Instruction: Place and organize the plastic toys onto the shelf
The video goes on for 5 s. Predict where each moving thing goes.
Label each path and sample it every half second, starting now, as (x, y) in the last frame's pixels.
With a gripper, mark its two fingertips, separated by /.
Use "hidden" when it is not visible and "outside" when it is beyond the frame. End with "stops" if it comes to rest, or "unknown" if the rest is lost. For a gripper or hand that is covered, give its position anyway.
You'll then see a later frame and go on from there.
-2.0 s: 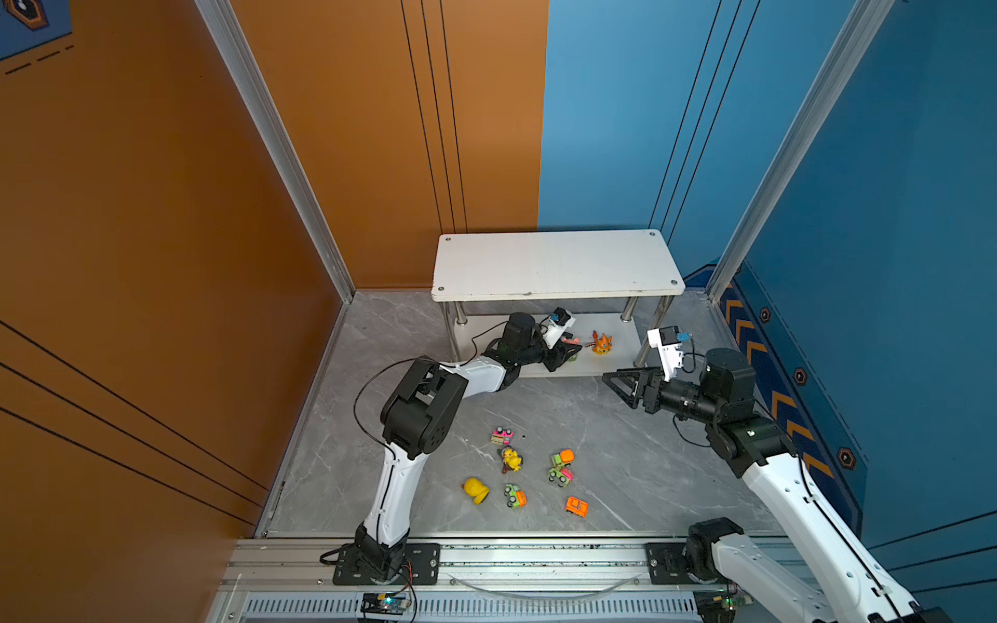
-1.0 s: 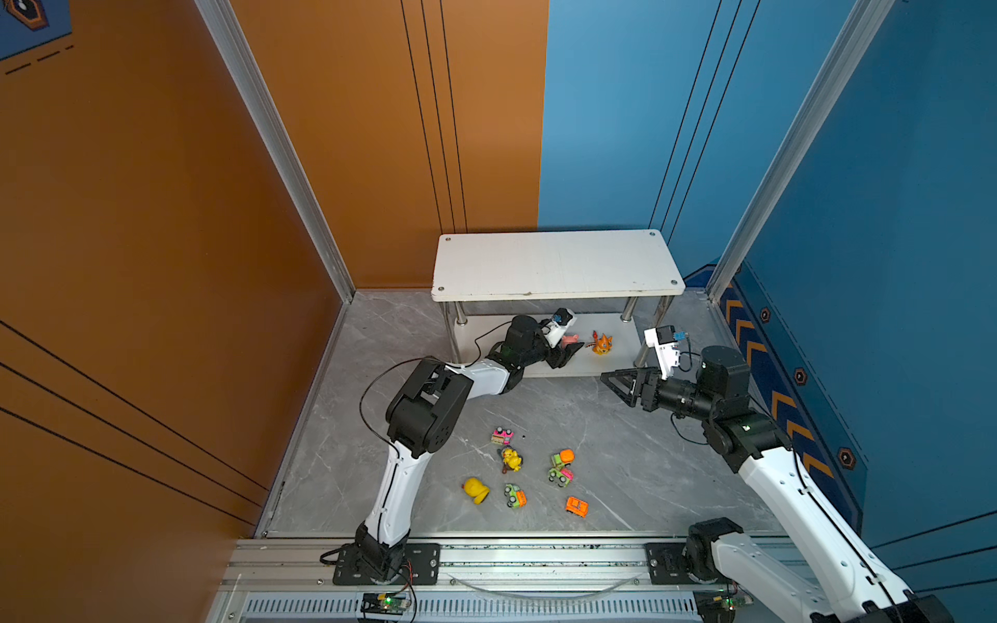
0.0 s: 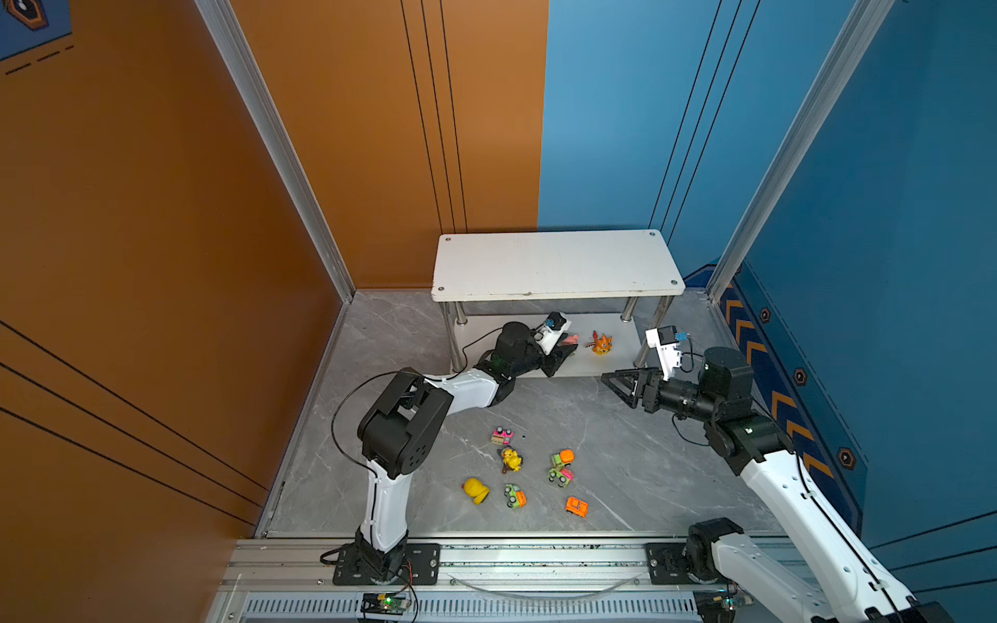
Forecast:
robot's left gripper: (569, 336)/(578, 346) (568, 350)/(569, 350) (571, 354)/(571, 355) (570, 357)/(570, 357) (566, 356)/(567, 356) (564, 350)/(564, 350) (564, 349)/(565, 349) (561, 322)/(580, 334) (559, 316)/(580, 328) (550, 319)/(572, 328) (551, 320)/(573, 327)

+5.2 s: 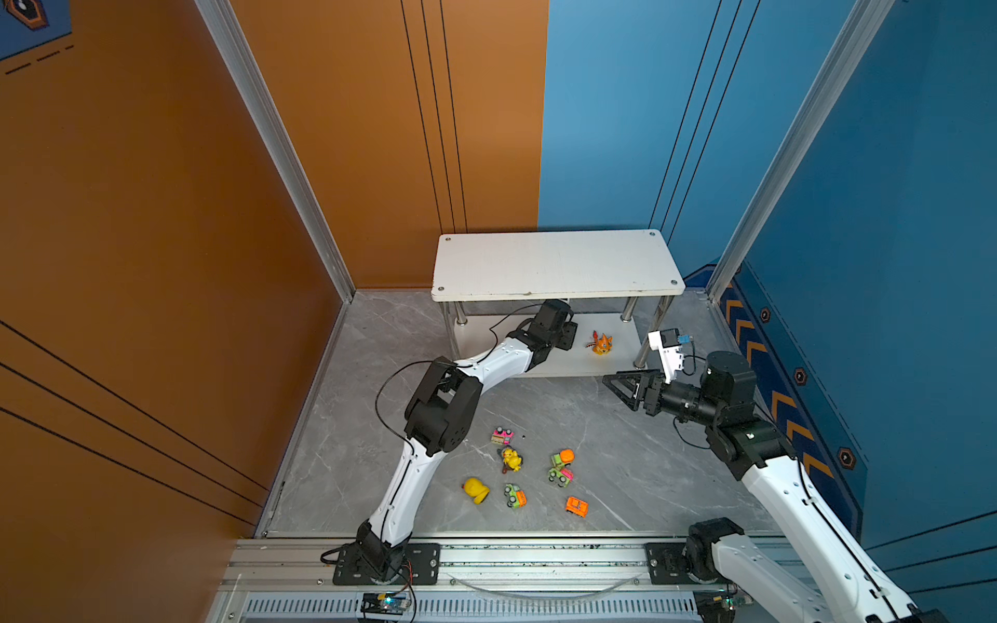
pink and green figurine: hidden hidden hidden (553, 344) hidden hidden hidden (580, 416) stops
robot's left gripper: (551, 320)/(572, 326) (550, 321)/(570, 326) (542, 338)/(563, 345) (551, 376)/(574, 387) (537, 340)/(562, 349) (542, 346)/(564, 354) (545, 357)/(559, 361) (572, 402)/(586, 413) (575, 414)/(588, 427) (567, 411)/(581, 424) (578, 416)/(590, 430)
robot's right gripper: (604, 379)/(616, 376) (604, 379)/(616, 376) (605, 378)/(617, 374) (600, 389)/(611, 382) (601, 391)/(614, 385) (603, 389)/(617, 383) (603, 388)/(617, 382) (606, 403)/(623, 402) (592, 420)/(612, 424) (575, 422)/(596, 421) (568, 408)/(584, 404)

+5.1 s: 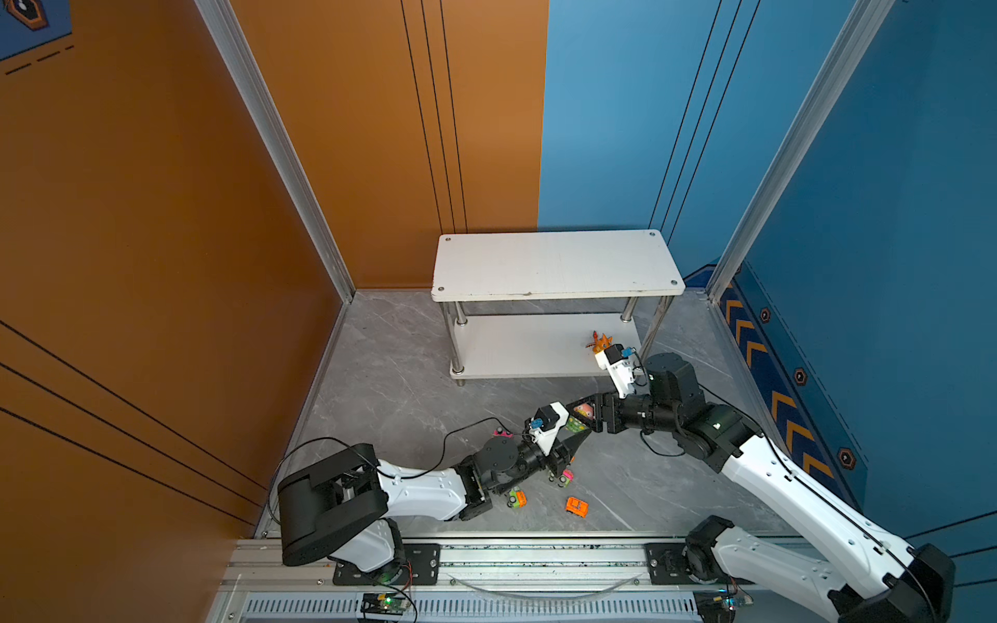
pink and green figurine: (580, 416) (581, 414) (569, 401) (561, 408) (559, 431) (560, 430) (554, 425) (558, 414) (564, 402) (569, 381) (575, 360)
robot's left gripper: (578, 415)/(590, 430) (578, 413)/(591, 428) (559, 395)/(587, 429) (543, 410)/(561, 445) (552, 422)/(560, 443) (562, 423)/(571, 448) (562, 427)/(568, 444) (567, 423)/(573, 440) (561, 398)/(569, 414) (564, 355)/(571, 368) (578, 349)/(583, 361)
robot's right gripper: (567, 409)/(583, 405) (572, 410)/(582, 406) (557, 395)/(563, 387) (553, 408)/(554, 395) (551, 438)/(548, 423) (553, 436)/(551, 421) (548, 431)/(545, 415) (552, 432)/(549, 413) (604, 423)/(607, 384) stops

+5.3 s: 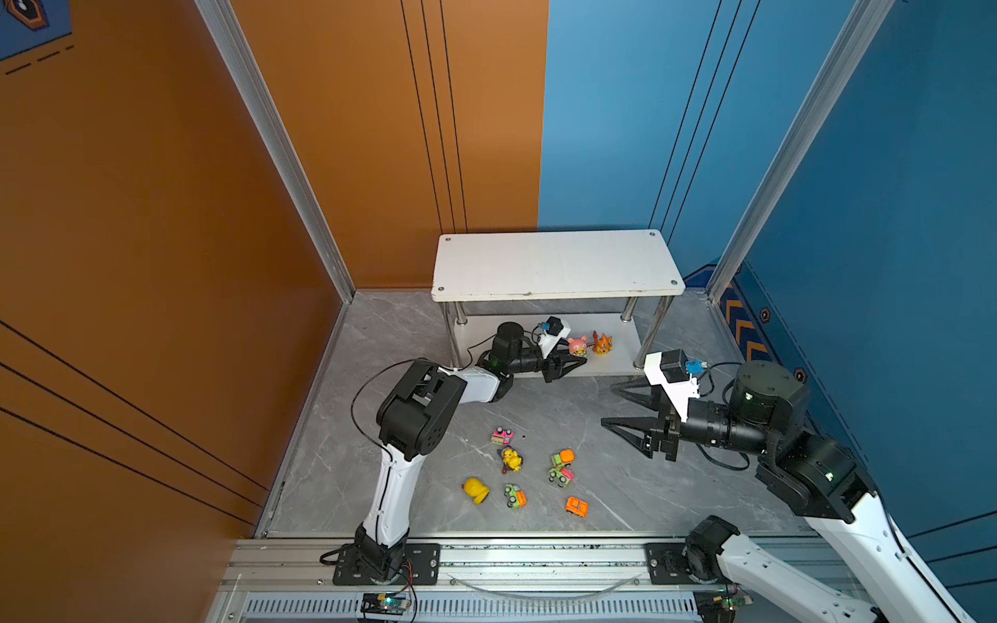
pink and green figurine: (578, 347) (576, 352) (575, 352) (576, 350) (578, 352) (578, 352) (578, 350) (572, 352) (565, 353) (558, 355) hidden

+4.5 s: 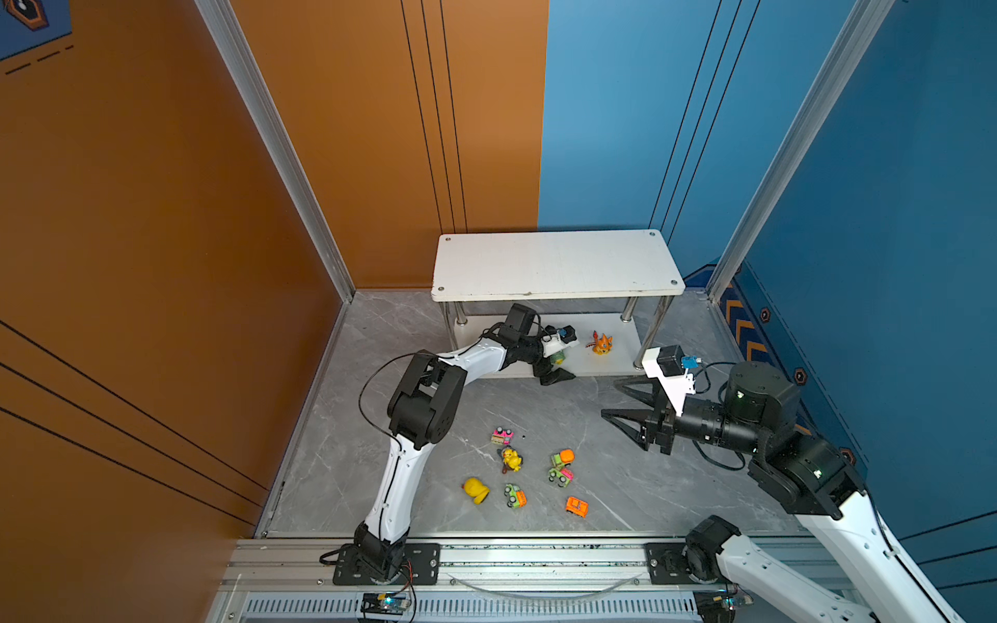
pink and green figurine: (558, 355) hidden (513, 402) (504, 407) stops
plain yellow duck toy: (475, 491) (475, 491) (475, 491) (475, 491) hidden hidden hidden (492, 428) hidden hidden hidden
robot's left gripper: (569, 345)/(574, 376) (579, 342)/(587, 379) (579, 388)/(593, 432) (494, 389)/(528, 415) (416, 403)/(448, 400) (370, 430)/(398, 413) (376, 430)/(403, 414) (411, 416)/(436, 408) (423, 408)/(448, 403) stops
robot's right gripper: (602, 412)/(613, 385) (612, 419)/(626, 392) (619, 417)/(631, 409) (554, 441)/(564, 431) (507, 475)/(519, 456) (468, 497)/(481, 471) (473, 488)/(481, 474) (479, 450)/(487, 442) (530, 436)/(541, 428) (540, 443)/(552, 427) (533, 433)/(547, 416)

